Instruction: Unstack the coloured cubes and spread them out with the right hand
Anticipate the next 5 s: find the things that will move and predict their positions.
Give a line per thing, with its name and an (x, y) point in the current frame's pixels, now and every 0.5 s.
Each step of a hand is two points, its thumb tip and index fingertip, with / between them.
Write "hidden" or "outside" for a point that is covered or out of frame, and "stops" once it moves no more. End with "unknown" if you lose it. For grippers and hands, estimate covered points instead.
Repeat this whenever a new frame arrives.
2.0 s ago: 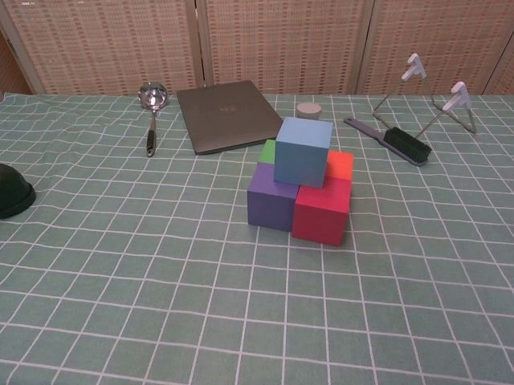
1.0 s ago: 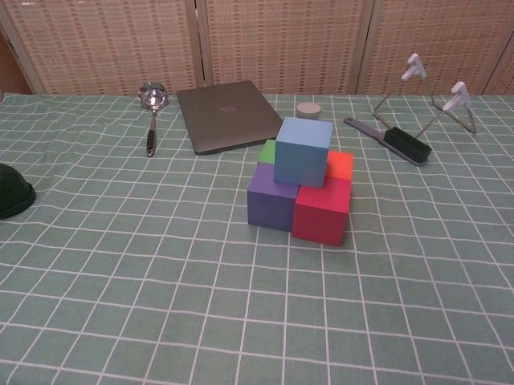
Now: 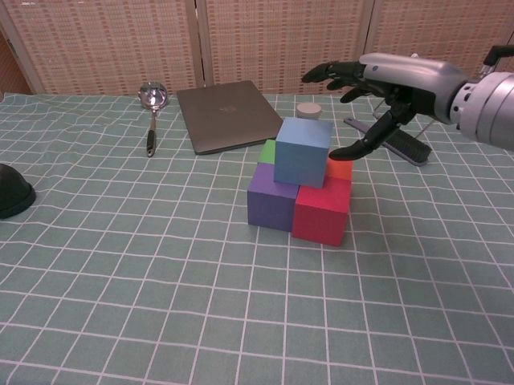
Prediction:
blue cube: (303, 152) (303, 152) (305, 154) (342, 150) (451, 164) hidden (512, 236) stops
right robot hand: (330, 156)/(303, 79) (299, 172)/(276, 103) (289, 176)/(275, 125) (322, 171)/(313, 129) (430, 192)/(413, 151) outside (482, 228)/(455, 149) (429, 226)/(386, 142) (365, 249)/(328, 174) (353, 249)/(318, 177) (344, 246)/(314, 183)

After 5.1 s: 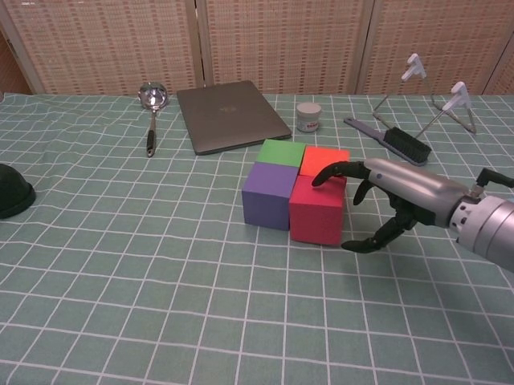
red cube: (317, 209) (319, 220) (320, 236) (320, 248) stops
orange cube: (324, 175) (334, 174) (334, 172) (330, 170) (330, 170) (330, 170) (337, 169) (363, 187) (400, 226) (431, 244) (447, 245)
right robot hand: (342, 245)/(313, 184) (345, 236)/(328, 196) (345, 240)/(334, 208) (344, 240)/(346, 221) (351, 208)/(343, 164) (347, 190)/(330, 132) (344, 188)/(332, 139) (374, 204)/(357, 156) (419, 244)/(386, 192) (446, 251)/(403, 183) (427, 223)/(387, 157)

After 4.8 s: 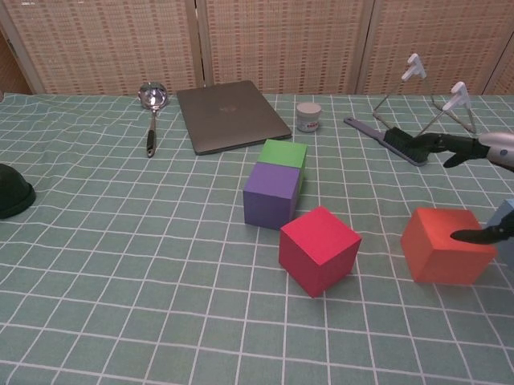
green cube: (281, 168) (281, 168) (281, 168) (270, 163) (255, 154) stops
purple cube: (271, 196) (271, 196) (271, 196) (271, 196) (265, 199) (263, 200) (263, 200) (263, 200) (263, 201) (263, 199) (234, 194)
right robot hand: (451, 236)/(404, 145) (392, 204)/(361, 174) (348, 196)/(319, 181) (320, 200)/(288, 172) (299, 204)/(266, 166) (321, 195)/(278, 162) (308, 184)/(280, 134) (289, 194)/(270, 117) (268, 211)/(250, 132) (260, 214)/(248, 161) (231, 212)/(220, 159)

